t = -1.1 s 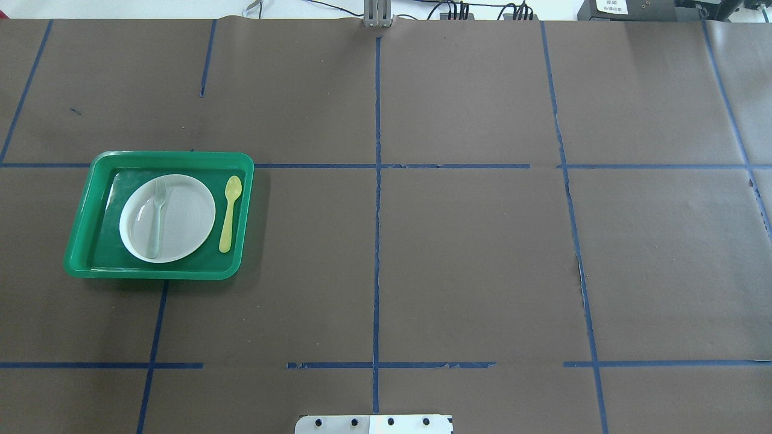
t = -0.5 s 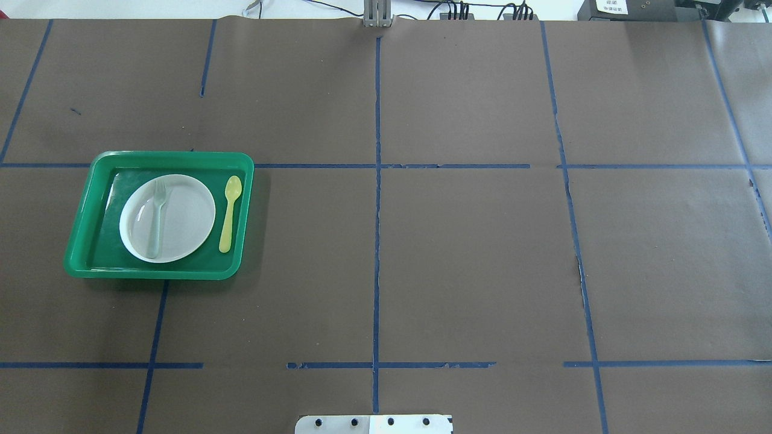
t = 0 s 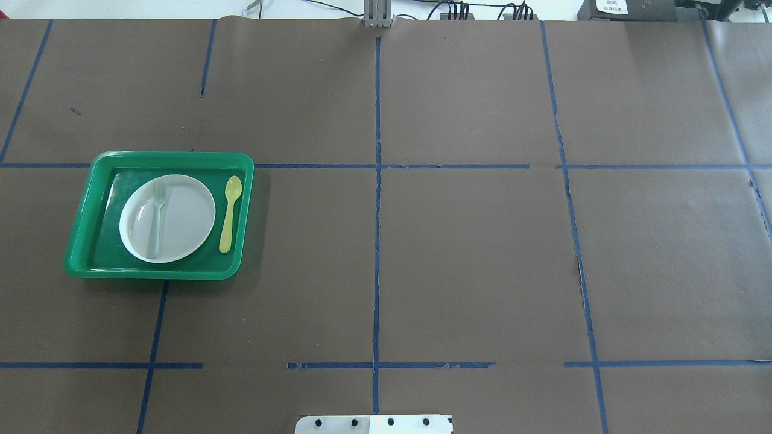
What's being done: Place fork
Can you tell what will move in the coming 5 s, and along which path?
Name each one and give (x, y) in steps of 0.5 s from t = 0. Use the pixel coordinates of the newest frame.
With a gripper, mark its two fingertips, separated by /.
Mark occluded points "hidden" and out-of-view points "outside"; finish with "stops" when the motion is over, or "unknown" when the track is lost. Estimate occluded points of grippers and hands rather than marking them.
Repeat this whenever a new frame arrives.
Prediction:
pale green plastic fork: (157, 218) (157, 218) (157, 218) (157, 218) (157, 218) (157, 218) (157, 218) (156, 220) (156, 221) (145, 213) (111, 201)
black robot gripper: outside (63, 165)/(48, 162) (137, 195)/(117, 191) (163, 214)/(143, 211) (165, 226)/(144, 224) (165, 230)/(145, 228) (164, 231)/(146, 229) (162, 234)/(146, 232) (160, 236)/(147, 235) (148, 229)/(136, 227) (113, 216)/(101, 214)

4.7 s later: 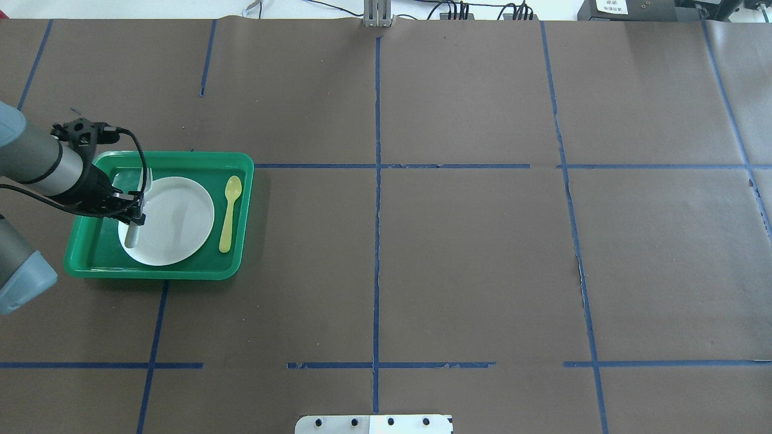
pale green plastic fork: (139, 207) (98, 197) (96, 198) (97, 199) (101, 202) (109, 209) stops
black robot gripper: (141, 223)/(129, 221) (100, 213)/(88, 211) (98, 213)/(86, 211) (100, 215)/(88, 212) (104, 215)/(90, 213) (82, 199)/(65, 195) (13, 166)/(0, 164) outside outside outside outside

